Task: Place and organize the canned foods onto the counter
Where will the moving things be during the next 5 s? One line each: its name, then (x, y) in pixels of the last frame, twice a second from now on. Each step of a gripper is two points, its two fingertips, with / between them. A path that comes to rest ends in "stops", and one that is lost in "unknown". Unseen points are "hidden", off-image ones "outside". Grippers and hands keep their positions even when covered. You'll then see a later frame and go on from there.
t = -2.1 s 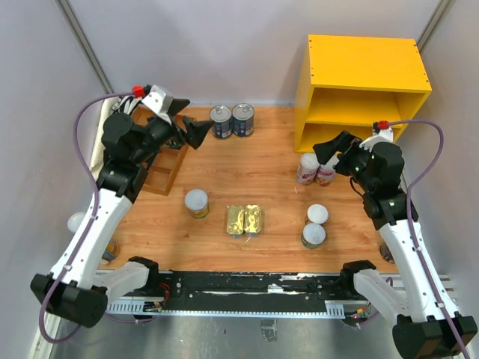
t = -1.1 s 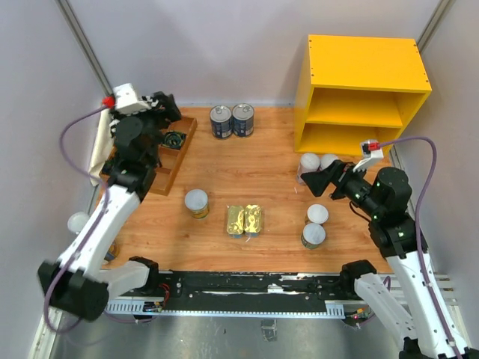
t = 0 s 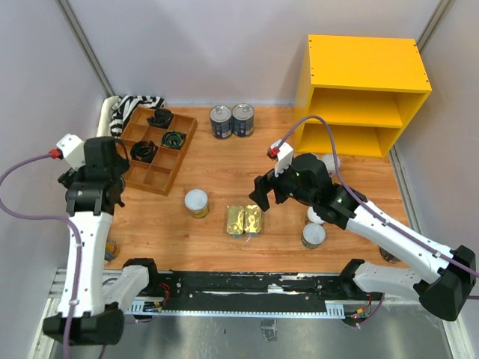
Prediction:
tall yellow can with white lid: hidden hidden hidden hidden hidden hidden hidden hidden (115, 209) (139, 204) (159, 203)
robot's left gripper: (89, 188)/(112, 164) (72, 203)/(87, 175) (74, 222)/(86, 194) (73, 230)/(82, 203) (74, 237)/(82, 211) (72, 236)/(80, 211) (73, 233)/(79, 213) (76, 227)/(84, 207) (93, 209)/(106, 191) (121, 194)/(140, 183) (140, 192)/(162, 185)
robot's right gripper: (250, 195)/(270, 178) (243, 205)/(261, 187) (240, 212)/(258, 194) (239, 216)/(256, 199) stops

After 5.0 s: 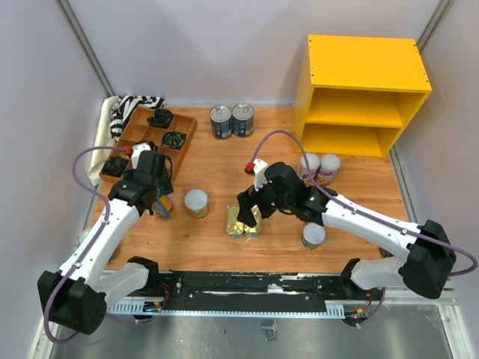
tall yellow can with white lid: (160, 203) (183, 218) (196, 224) (208, 226) stops
tall yellow can with white lid: (101, 245) (101, 245) (101, 245) (101, 245) (101, 245) (101, 245) (101, 245) (103, 244) (105, 241) (113, 229) (149, 212)
robot's left gripper: (142, 192)/(164, 185) (165, 205)/(188, 201) (189, 215)/(212, 214) (185, 201)/(214, 197) (102, 190)/(124, 169) (74, 224)/(87, 194) (84, 241)/(90, 212) (85, 250)/(88, 222) (91, 248)/(93, 227) (97, 234)/(103, 214) (137, 202)/(152, 188)

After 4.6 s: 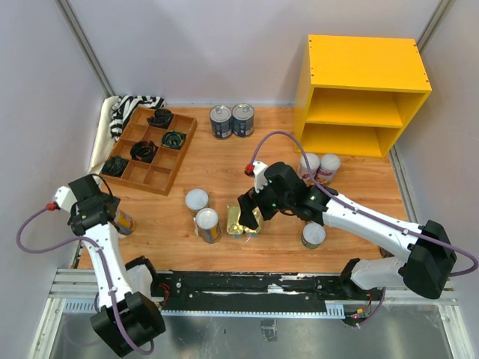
tall yellow can with white lid: (119, 220) (160, 209) (175, 212) (185, 214) stops
blue can with silver top: (221, 122) (221, 122) (221, 122) (221, 122) (221, 122) (221, 122) (221, 122) (221, 122) (221, 122) (220, 125) (218, 133)
robot's left gripper: (103, 223)/(112, 204) (147, 201)/(164, 191) (174, 204)/(194, 198) (175, 208)/(202, 204) (191, 151)/(218, 158) (180, 103)/(200, 108) (187, 110)/(206, 109) (202, 93)/(220, 91) (206, 99)/(221, 97) (212, 103)/(224, 102) (214, 112)/(225, 112)
robot's right gripper: (240, 222)/(257, 205) (240, 222)/(257, 205) (240, 221)/(258, 205) (240, 222)/(258, 205) (232, 205)/(251, 188) (238, 165)/(262, 156) (236, 111)/(260, 109) (237, 111)/(258, 110) (234, 92)/(253, 92) (238, 103)/(251, 103) (239, 117)/(249, 116)

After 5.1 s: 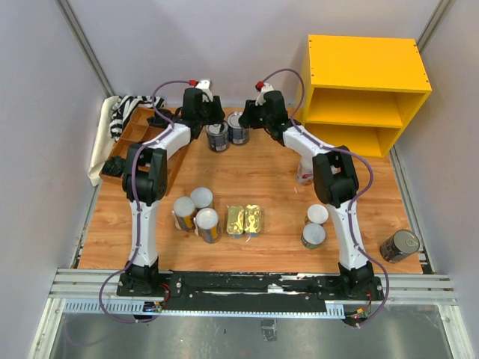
blue can with silver top: (218, 135) (215, 151) (210, 159) (206, 163) stops
blue can with silver top: (238, 128) (235, 137) (229, 142) (220, 143) (208, 138) (206, 136) (209, 140) (211, 144) (209, 145) (208, 145) (213, 146)
robot's left gripper: (213, 115)/(224, 115) (212, 131)/(222, 131) (213, 138)/(223, 138) (229, 120)/(239, 121) (210, 109)/(221, 108) (186, 121)/(202, 117) (206, 121)/(216, 121) (227, 135)/(235, 135) (173, 116)/(190, 107) (188, 143)/(204, 134) (205, 140)/(220, 132)
robot's right gripper: (239, 121)/(248, 120) (242, 137)/(245, 136) (242, 149)/(243, 149) (231, 137)/(231, 137) (239, 131)/(243, 132) (213, 128)/(230, 126) (217, 138)/(229, 137) (232, 145)/(249, 139) (222, 137)/(236, 122) (215, 148)/(222, 130) (216, 154)/(219, 135)

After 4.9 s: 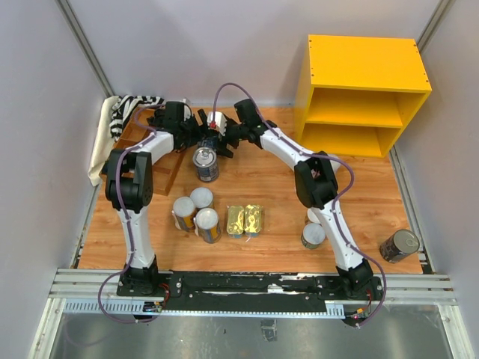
blue can with silver top: (206, 165) (206, 165) (205, 165) (203, 165) (203, 165) (202, 165) (201, 165) (201, 165) (201, 165) (201, 166) (200, 174)
blue can with silver top: (211, 145) (228, 151) (235, 154) (235, 155) (236, 156) (233, 159) (228, 170) (228, 189) (233, 193) stops
robot's left gripper: (203, 141)/(218, 133) (221, 144)/(233, 134) (211, 140)/(220, 124) (189, 127)/(197, 111) (182, 123)/(193, 107) (182, 129)/(194, 116) (183, 135)/(197, 123) (188, 137)/(206, 130) (188, 126)/(207, 122) (197, 139)/(210, 138) (203, 155)/(214, 154)
robot's right gripper: (216, 154)/(219, 135) (226, 161)/(230, 140) (221, 159)/(226, 137) (220, 159)/(224, 139) (224, 163)/(230, 143) (219, 156)/(231, 137) (219, 165)/(230, 147) (221, 193)/(229, 172) (221, 183)/(231, 159) (228, 151)/(237, 144) (229, 168)/(236, 163)

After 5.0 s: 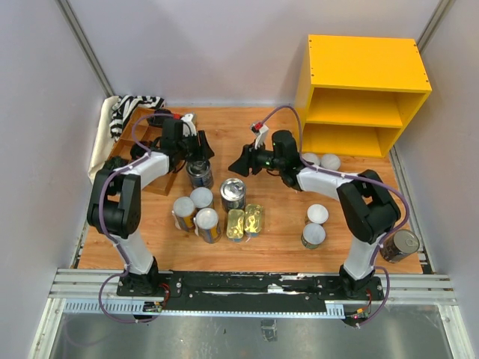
blue can with silver top: (200, 174) (198, 183) (198, 188) hidden hidden hidden hidden (198, 188) (198, 188) (197, 189) hidden
red and white can: (308, 169) (308, 169) (308, 169) (308, 169) (308, 169) (306, 169) (295, 172) (272, 180) (250, 194) (248, 197) (248, 197)
red and white can: (327, 170) (327, 170) (327, 170) (327, 170) (327, 170) (325, 170) (313, 171) (290, 176) (267, 185) (268, 192) (268, 192)
robot's left gripper: (203, 155)/(214, 154) (199, 167)/(211, 165) (252, 128)/(273, 135) (296, 132)/(315, 142) (301, 142)/(320, 151) (301, 150)/(316, 157) (296, 153)/(309, 161) (267, 162)/(280, 169) (250, 179)/(263, 185) (250, 160)/(270, 172) (276, 179)/(290, 202)
robot's right gripper: (229, 168)/(236, 163) (256, 150)/(273, 144) (331, 159)/(357, 170) (333, 161)/(354, 175) (331, 148)/(349, 163) (323, 153)/(336, 167) (313, 152)/(324, 165) (283, 157)/(294, 169) (258, 168)/(270, 177) (288, 164)/(307, 178) (346, 186)/(365, 209)

